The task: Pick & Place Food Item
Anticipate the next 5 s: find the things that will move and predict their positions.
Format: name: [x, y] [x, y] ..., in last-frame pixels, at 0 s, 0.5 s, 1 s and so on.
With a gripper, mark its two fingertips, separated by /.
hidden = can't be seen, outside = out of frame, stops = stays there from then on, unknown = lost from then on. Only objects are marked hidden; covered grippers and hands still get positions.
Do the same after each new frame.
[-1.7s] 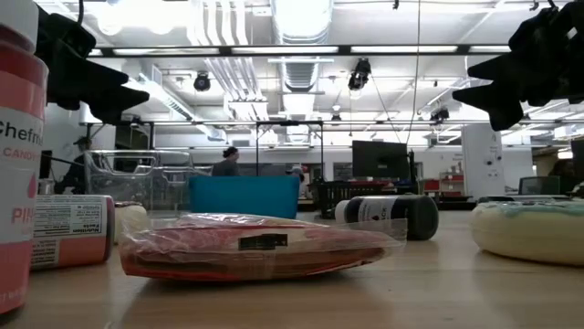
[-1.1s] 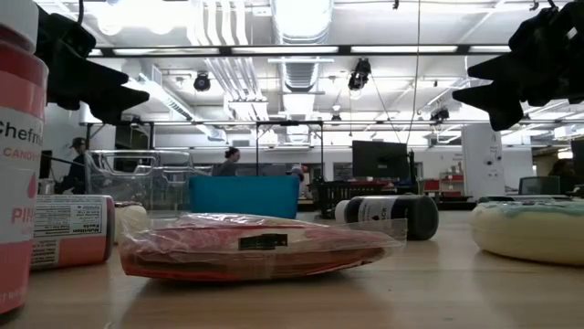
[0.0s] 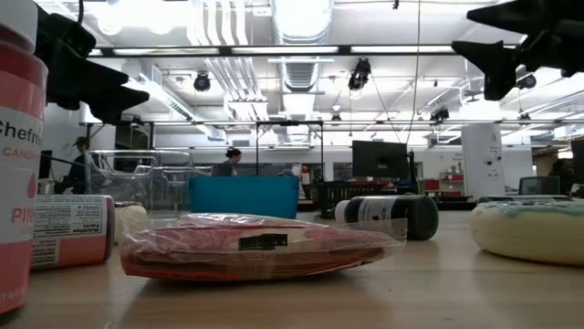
robot's right gripper: [464, 17]/[450, 44] outside/[415, 20] [346, 4]/[353, 28] [343, 55]/[362, 68] [341, 76]/[361, 88] [337, 76]/[355, 88] [331, 106]/[349, 114] [329, 140]/[348, 145] [317, 141]/[337, 147] [321, 152]/[342, 157] [308, 150]/[341, 160]

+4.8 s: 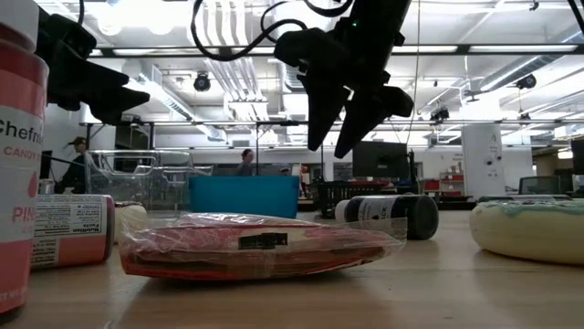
black food coloring bottle: [384, 215] [384, 215] [384, 215] [384, 215] [385, 215] [391, 215] [416, 215] [427, 215] [415, 209] [370, 185] [354, 179]
robot's right gripper: [313, 150]/[338, 157] [310, 153]/[344, 163] [314, 173]/[344, 184] [317, 196]/[344, 206] [322, 216]/[346, 224] [329, 220]/[346, 225] [339, 225]/[344, 226] [341, 225]/[342, 226] [335, 216]/[336, 217] [318, 151]/[319, 151] [318, 132]/[319, 132]

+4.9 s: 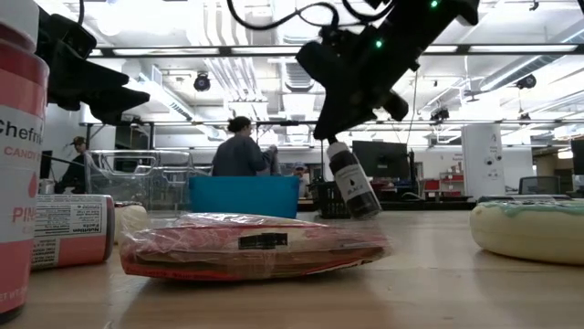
black food coloring bottle: [353, 179] [356, 176] [352, 166] [351, 149] [352, 152] [352, 160] [356, 172] [351, 172] [352, 180] [348, 186] [349, 186]
robot's right gripper: [317, 136]/[318, 136] [328, 128]/[329, 128] [333, 115]/[334, 115] [337, 100]/[338, 100] [325, 86]/[326, 86] [338, 119]/[338, 119] [347, 135]/[348, 135] [339, 134]/[340, 134] [341, 145]/[342, 145] [333, 155]/[334, 155] [334, 152]/[335, 153]

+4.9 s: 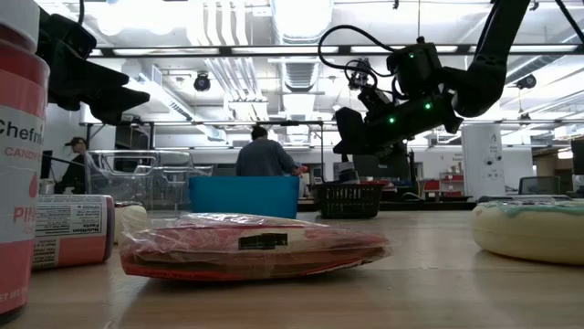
robot's right gripper: [334, 153]/[335, 153] [337, 151]/[337, 151] [335, 146]/[340, 147] [336, 114]/[339, 116] [342, 78]/[344, 84] [364, 95]/[367, 102] [441, 99]/[445, 104] [525, 95]/[525, 101] [567, 130]/[568, 133] outside/[580, 177] outside/[575, 210]

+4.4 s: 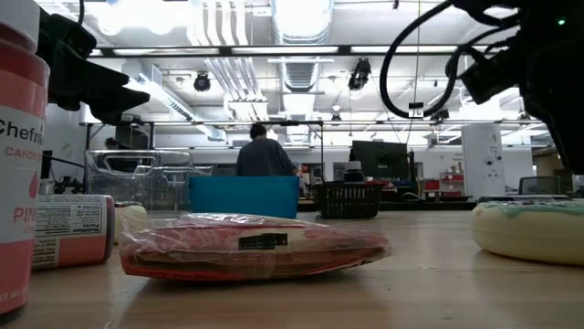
black food coloring bottle: [530, 214] [529, 214] [528, 214] [527, 214] [492, 207] [418, 193] [366, 191] [358, 198] [351, 205] [346, 209] [345, 209]
robot's right gripper: outside/[581, 171] outside/[574, 205] [571, 215]/[556, 212] [566, 235]/[551, 231] [522, 228]/[516, 227] [416, 199]/[419, 202] [358, 224]/[364, 224] [358, 226]/[364, 223] [345, 212]/[358, 209] [332, 185]/[348, 177] [348, 144]/[360, 142]

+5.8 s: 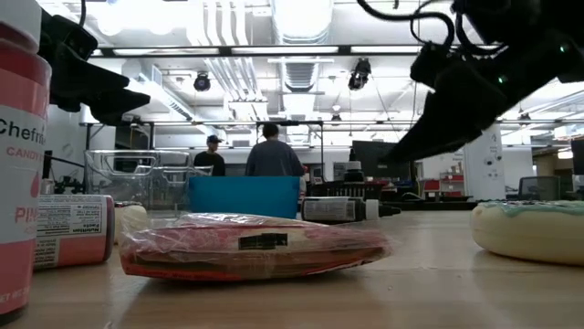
black food coloring bottle: [344, 209] [344, 209] [344, 209] [344, 209] [344, 209] [344, 209] [344, 209] [344, 209] [342, 204] [341, 199] [340, 182]
robot's right gripper: [389, 160]/[391, 164] [387, 191]/[392, 194] [385, 191]/[390, 195] [389, 205]/[391, 207] [378, 209]/[383, 211] [370, 208]/[376, 210] [367, 212]/[373, 212] [368, 214]/[372, 214] [368, 213]/[371, 213] [365, 205]/[368, 206] [366, 178]/[369, 183]

